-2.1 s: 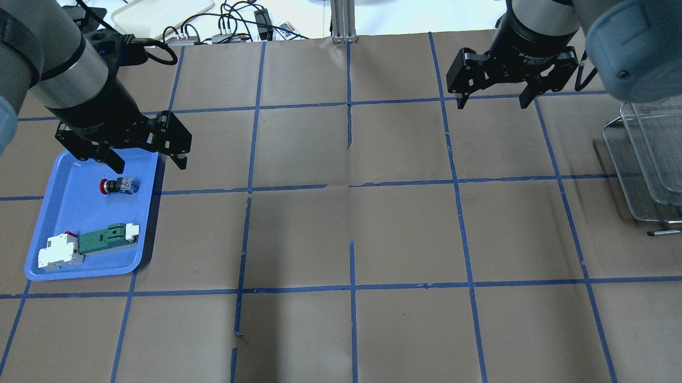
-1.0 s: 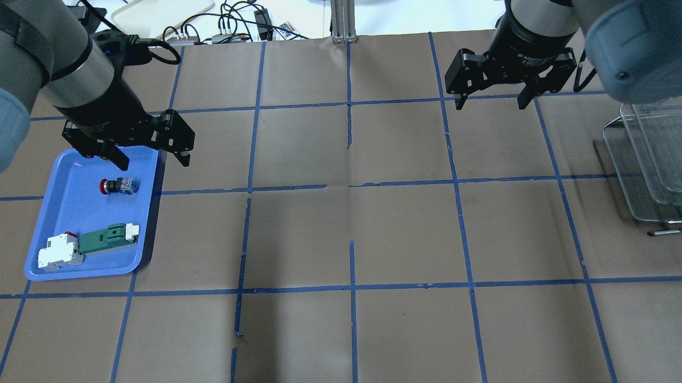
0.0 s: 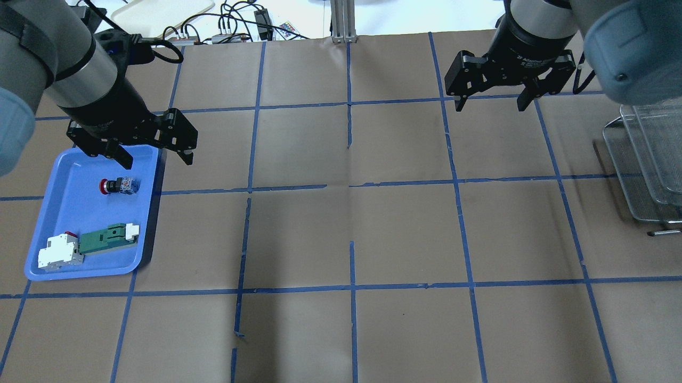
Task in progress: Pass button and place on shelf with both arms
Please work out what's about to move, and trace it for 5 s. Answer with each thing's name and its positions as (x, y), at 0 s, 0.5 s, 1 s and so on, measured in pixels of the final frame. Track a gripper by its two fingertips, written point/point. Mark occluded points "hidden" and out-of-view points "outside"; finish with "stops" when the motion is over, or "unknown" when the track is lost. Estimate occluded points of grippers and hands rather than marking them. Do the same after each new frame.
robot's left gripper: (134, 165)/(189, 160) (135, 165)/(190, 161) (126, 165)/(181, 160) (69, 156)/(122, 141) (15, 168)/(62, 141) (29, 181)/(56, 145) (62, 179)/(76, 142) (83, 180)/(89, 145) (94, 187)/(98, 154) (98, 193)/(103, 160) (102, 196)/(107, 164)

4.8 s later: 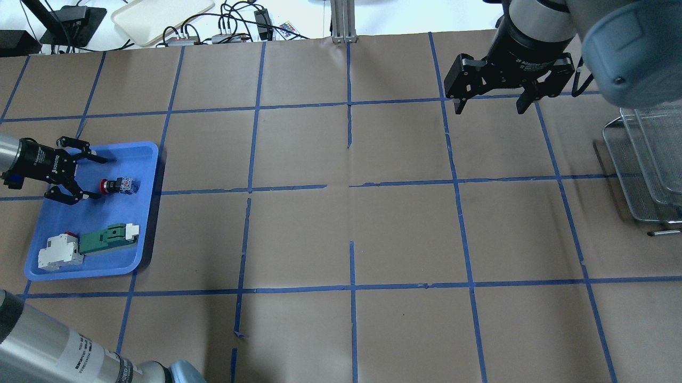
red-capped push button: (118, 186) (118, 186) (118, 186) (116, 185) (113, 183) (112, 176) (163, 137) (263, 113) (336, 108) (381, 103) (398, 100)
robot's left gripper: (101, 195)/(106, 163) (103, 198)/(109, 165) (107, 200)/(112, 169) (111, 196)/(115, 178) (109, 200)/(113, 186) (106, 181)/(111, 166) (148, 139)/(153, 122) (249, 122)/(252, 105) (334, 123)/(334, 105) (367, 118)/(365, 100) (387, 114)/(383, 96)
robot's right gripper: (459, 108)/(516, 107) (459, 108)/(516, 107) (459, 108)/(516, 107) (459, 108)/(516, 107) (458, 108)/(515, 107) (458, 108)/(515, 107) (458, 109)/(514, 105) (451, 108)/(504, 98) (453, 108)/(495, 81) (466, 112)/(487, 72) (461, 123)/(456, 75)

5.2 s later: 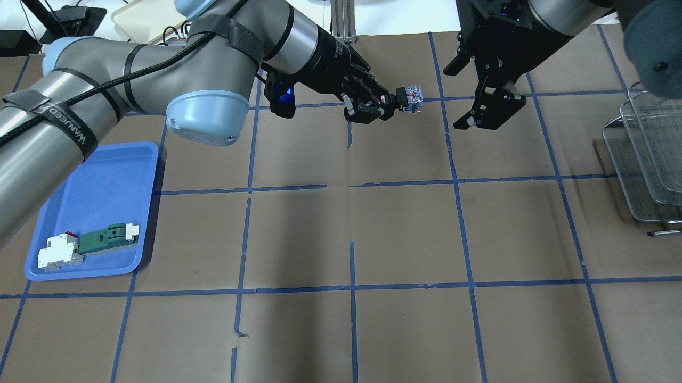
red-capped push button: (405, 100) (410, 100) (411, 100) (411, 100) (412, 100) (412, 99) (409, 96) (406, 95) (404, 95) (442, 86) (496, 79)
robot's left gripper: (391, 115)/(386, 97) (397, 116)/(392, 97) (397, 117)/(392, 98) (397, 116)/(392, 97) (397, 116)/(392, 97) (398, 115)/(393, 97) (398, 115)/(393, 96) (397, 118)/(390, 92) (391, 120)/(380, 78) (317, 108)/(316, 62) (215, 138)/(241, 99)
robot's right gripper: (456, 124)/(446, 74) (447, 121)/(436, 73) (438, 122)/(431, 76) (428, 123)/(421, 78) (422, 125)/(415, 81) (416, 121)/(410, 87) (409, 112)/(406, 92) (408, 108)/(404, 88) (409, 110)/(406, 90) (447, 99)/(445, 80) (513, 90)/(511, 71)

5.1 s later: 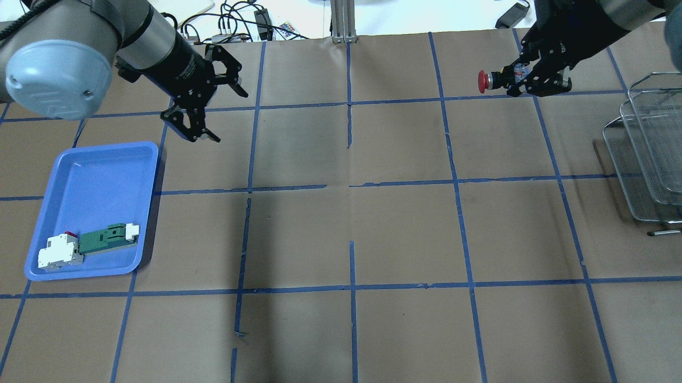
red-capped push button: (505, 78) (598, 93) (668, 109) (673, 119) (677, 129) (680, 135) stops
robot's left gripper: (197, 142)/(228, 105) (126, 145)/(177, 122) (103, 153)/(162, 140) (101, 162)/(161, 157) (112, 174)/(170, 170) (118, 176)/(175, 174) stops
robot's right gripper: (524, 90)/(522, 71) (610, 94)/(607, 75) outside/(680, 98) outside outside outside (676, 117)/(680, 74) (555, 112)/(580, 71) (474, 111)/(520, 83) (471, 90)/(527, 81) (480, 86)/(538, 87)

